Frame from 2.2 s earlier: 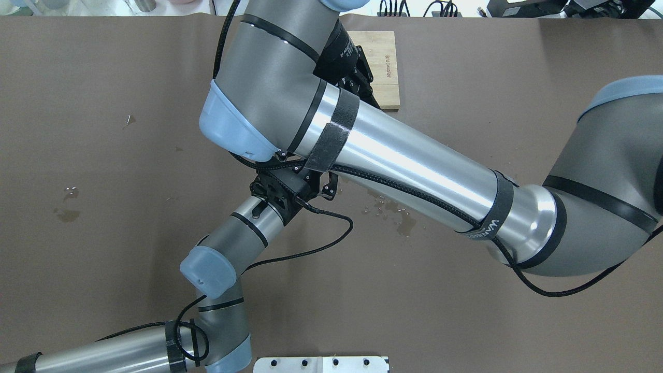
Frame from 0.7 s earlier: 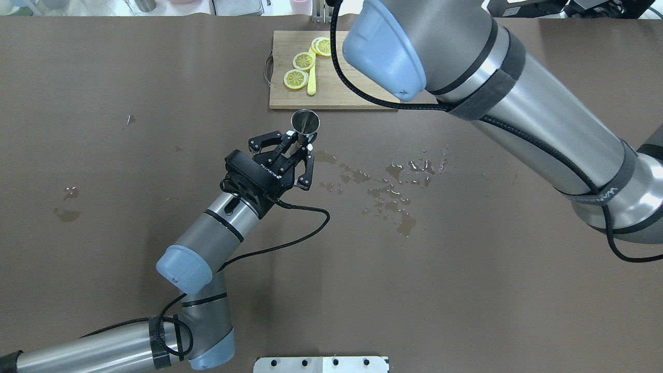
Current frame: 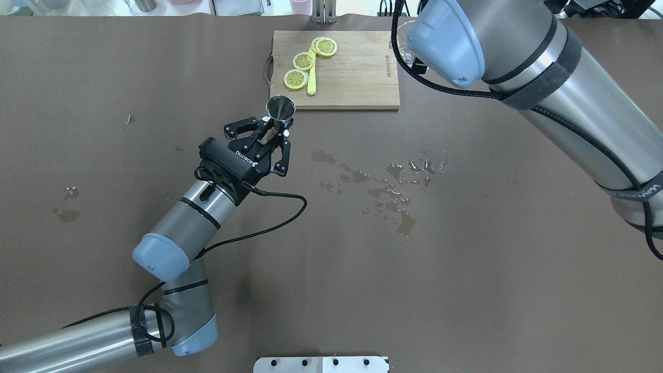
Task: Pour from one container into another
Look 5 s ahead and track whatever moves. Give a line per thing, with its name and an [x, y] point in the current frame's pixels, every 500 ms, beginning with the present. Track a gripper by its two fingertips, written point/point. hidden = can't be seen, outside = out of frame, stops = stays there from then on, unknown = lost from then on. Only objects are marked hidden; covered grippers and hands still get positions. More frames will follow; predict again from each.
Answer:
steel jigger: [282, 116] [253, 119] [242, 115] [236, 107] [220, 98] [195, 85] [187, 80] [180, 80] [173, 80] [164, 85] [158, 92]
small clear glass: [408, 44] [434, 38] [458, 37] [461, 31] [467, 39] [480, 55] [496, 74] [508, 106] [515, 122] [518, 139] [517, 150]
robot's left gripper: [271, 114]/[280, 120] [253, 116]/[262, 122] [246, 110]/[255, 116] [239, 102]/[249, 107] [214, 94]/[224, 99] [196, 83]/[205, 86] [188, 79]/[198, 81] [179, 80]/[189, 80] [171, 80]/[181, 79] [165, 83]/[174, 81] [154, 90]/[164, 87]
robot's right gripper: [420, 72]/[421, 50] [441, 69]/[441, 49] [463, 68]/[462, 50] [456, 59]/[457, 43] [452, 57]/[454, 41] [469, 75]/[471, 59] [489, 98]/[490, 82] [499, 123]/[500, 107] [508, 137]/[508, 122] [509, 153]/[511, 137] [509, 167]/[510, 151]

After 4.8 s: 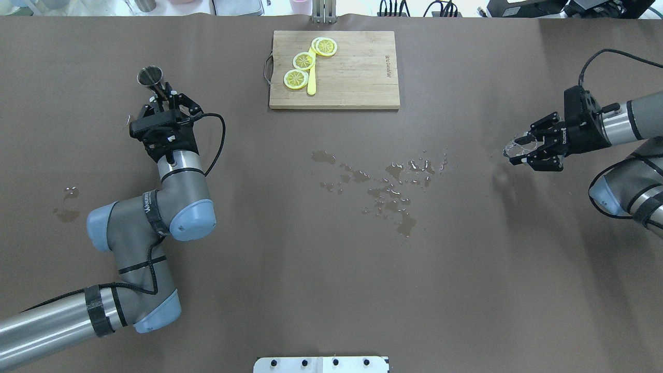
steel jigger: [160, 88] [156, 96] [152, 104] [149, 111] [151, 114] [152, 116] [154, 119] [157, 122] stops
small clear glass: [519, 148] [514, 152] [508, 156] [503, 160] stops
robot's left gripper: [158, 87]/[167, 84] [150, 94]/[159, 91] [147, 101]/[155, 98] [147, 108]/[155, 105] [147, 113]/[155, 110] [148, 115]/[156, 112] [150, 115]/[158, 112] [153, 118]/[161, 115] [151, 120]/[166, 115] [142, 127]/[177, 114] [143, 126]/[179, 112]
robot's right gripper: [510, 161]/[511, 145] [505, 171]/[506, 155] [499, 168]/[501, 151] [500, 173]/[503, 141] [498, 171]/[501, 140] [495, 163]/[498, 132] [505, 150]/[507, 119] [508, 122]/[510, 92] [509, 75]/[513, 48] [535, 38]/[548, 20] [563, 30]/[584, 22]

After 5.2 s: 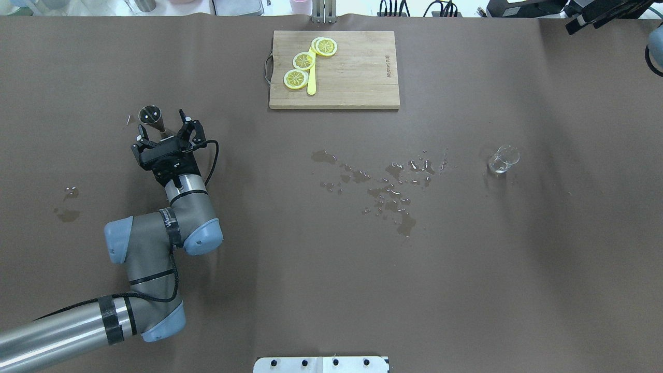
robot's left gripper: [143, 126]/[180, 112] [137, 140]/[176, 128] [120, 138]/[162, 126] [122, 125]/[170, 117] [147, 106]/[196, 112] [145, 65]/[189, 83] [85, 39]/[120, 63] outside/[33, 80] outside outside outside
robot's right gripper: [574, 31]/[599, 26] [627, 39]/outside outside outside outside outside outside outside outside stops

